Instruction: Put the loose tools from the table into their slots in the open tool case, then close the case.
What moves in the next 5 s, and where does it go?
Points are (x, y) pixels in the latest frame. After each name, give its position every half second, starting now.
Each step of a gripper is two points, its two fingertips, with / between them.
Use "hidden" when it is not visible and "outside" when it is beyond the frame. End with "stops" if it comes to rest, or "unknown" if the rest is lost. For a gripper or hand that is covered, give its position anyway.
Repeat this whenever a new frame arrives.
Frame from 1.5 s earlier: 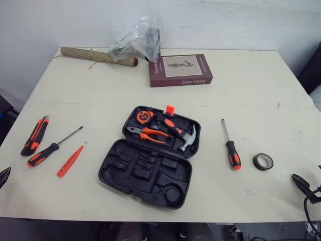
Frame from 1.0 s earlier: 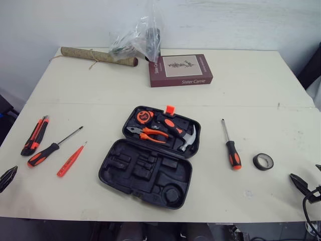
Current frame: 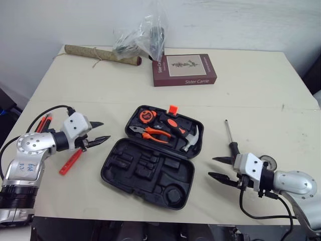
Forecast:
black and orange Phillips screwdriver: (54, 148) (53, 148) (53, 148) (53, 148) (53, 148) (52, 148) (49, 150) (48, 151) (47, 151) (57, 151) (109, 144)
orange voltage tester pen: (73, 160) hidden hidden hidden hidden (72, 160) (69, 161) stops
black and orange utility knife: (38, 135) (38, 135) (38, 135) (38, 135) (38, 135) (37, 135) (33, 137) stops
left gripper: (104, 124)/(111, 136) (111, 131)/(116, 139) (118, 138)/(121, 143) (124, 144)/(125, 145) (104, 146)/(109, 150) (29, 156)/(49, 170) outside outside outside (49, 154)/(56, 160) (101, 143)/(103, 153)
right gripper: (208, 173)/(212, 159) (202, 165)/(205, 155) (197, 157)/(198, 151) (192, 150)/(192, 148) (203, 151)/(206, 144) (259, 165)/(272, 143) (297, 183)/(315, 169) (268, 177)/(282, 157) (239, 171)/(250, 144) (217, 167)/(224, 135) (219, 170)/(226, 139)

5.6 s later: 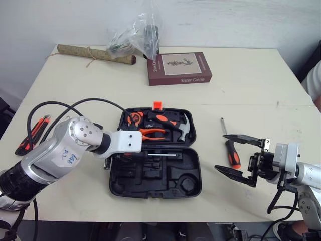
black and orange Phillips screwdriver: (145, 156) (146, 154) (148, 150) (149, 148) (149, 147) (150, 147) (150, 151) (150, 151) (147, 151) stops
orange voltage tester pen: hidden hidden hidden hidden hidden hidden (76, 161) (76, 160) (70, 164) (68, 165) hidden
black and orange utility knife: (33, 136) (36, 134) (39, 132) (40, 132) (40, 132) (40, 132) (45, 137) (42, 137) (35, 141) (32, 141) (35, 140)
left gripper: (134, 153)/(133, 160) (137, 151)/(136, 158) (140, 147)/(138, 156) (142, 144)/(141, 154) (146, 144)/(146, 150) (151, 143)/(151, 146) (153, 146)/(153, 148) (122, 129)/(132, 147) outside (65, 125)/(83, 146) (123, 133)/(132, 160)
right gripper: (215, 166)/(223, 136) (211, 164)/(220, 134) (208, 163)/(217, 132) (208, 163)/(217, 133) (208, 165)/(216, 134) (208, 167)/(216, 136) (208, 165)/(217, 135) (250, 158)/(270, 136) outside (281, 144)/(306, 137) (238, 152)/(259, 145)

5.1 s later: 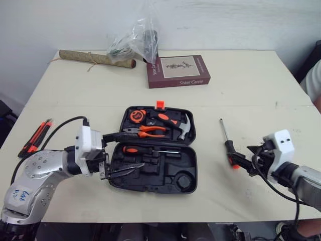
black and orange flathead screwdriver: (230, 147) (232, 148) (207, 151) (182, 155) (166, 157) (164, 158) stops
black and orange utility knife: (36, 139) (37, 138) (35, 138) (32, 139) (31, 140) (30, 140) (30, 140) (29, 140) (30, 140) (32, 139) (34, 140)
left gripper: (138, 135)/(144, 164) (143, 141)/(149, 173) (133, 143)/(139, 174) (122, 146)/(130, 175) (116, 148)/(124, 176) stops
right gripper: (227, 154)/(247, 147) (224, 157)/(237, 152) (205, 158)/(214, 153) (186, 159)/(191, 153) (174, 161)/(176, 153) (172, 161)/(173, 154) (170, 162)/(171, 155) (170, 165)/(171, 154) (170, 172)/(171, 152) (167, 175)/(167, 153) (162, 170)/(162, 155)

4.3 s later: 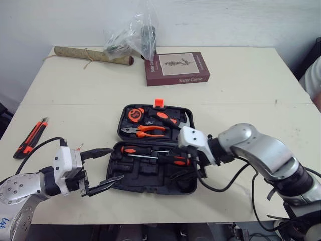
orange voltage tester pen: (68, 164) hidden hidden hidden hidden (75, 165) (70, 165) (68, 165) (65, 166) (66, 165) (69, 163)
black and orange utility knife: (31, 139) (33, 140) (35, 140) (38, 141) (42, 142) (41, 141) (34, 139) (32, 139) (28, 142) (29, 141) (34, 138)
left gripper: (114, 150)/(124, 176) (114, 149)/(124, 175) (114, 149)/(124, 175) (113, 148)/(123, 174) (114, 150)/(123, 176) (102, 151)/(113, 175) (73, 149)/(89, 170) outside (25, 156)/(47, 165) (48, 161)/(66, 172) (63, 161)/(75, 169)
right gripper: (170, 177)/(169, 152) (164, 172)/(164, 154) (159, 167)/(159, 157) (154, 162)/(154, 160) (156, 163)/(156, 160) (169, 158)/(171, 151) (200, 148)/(203, 132) (270, 164)/(282, 143) (252, 159)/(263, 133) (210, 179)/(210, 141) (203, 188)/(201, 149)

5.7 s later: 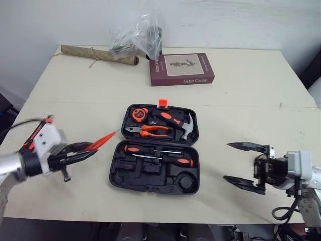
orange voltage tester pen: (98, 143) (134, 165) (134, 161) (135, 161) (136, 161) (136, 161) (136, 161) (135, 162) stops
black and orange utility knife: (37, 136) (33, 138) (33, 138) (33, 138) (34, 137) (34, 136) (35, 137) (35, 140) (33, 141) stops
left gripper: (94, 144)/(98, 150) (125, 163)/(125, 170) (129, 159)/(129, 165) (130, 159)/(130, 166) (134, 154)/(132, 162) (140, 150)/(137, 155) (139, 159)/(139, 161) (139, 160)/(139, 162) (91, 159)/(92, 161) (31, 158)/(32, 160) (17, 152)/(24, 153)
right gripper: (223, 177)/(227, 144) (226, 187)/(228, 154) (221, 188)/(223, 155) (218, 185)/(220, 151) (216, 182)/(219, 148) (217, 180)/(219, 148) (218, 180)/(220, 149) (219, 183)/(222, 152) (239, 183)/(248, 155) (264, 182)/(279, 159) (251, 173)/(266, 147)

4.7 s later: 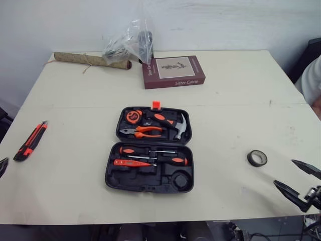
black plastic tool case: (151, 150) (152, 150) (154, 150) (155, 150) (155, 150) (155, 150) (156, 150) stops
black and orange utility knife: (31, 142) (31, 141) (36, 139) (64, 146) (103, 160) (134, 173) (142, 176) (145, 178) stops
left gripper: (8, 158)/(9, 160) (24, 148)/(34, 149) (35, 142)/(47, 143) (60, 148)/(68, 152) (96, 160)/(100, 168) (125, 172)/(125, 182) (133, 173)/(132, 184) (137, 174)/(135, 185) (146, 155)/(143, 167) (148, 169)/(147, 173) (150, 174)/(149, 177)
right gripper: (274, 181)/(292, 160) (236, 167)/(249, 139) (216, 171)/(225, 137) (222, 182)/(228, 147) (237, 190)/(241, 157) (246, 197)/(249, 165) (236, 196)/(240, 164) (232, 194)/(236, 163) (229, 191)/(232, 161) (225, 192)/(230, 163) (219, 193)/(222, 161)

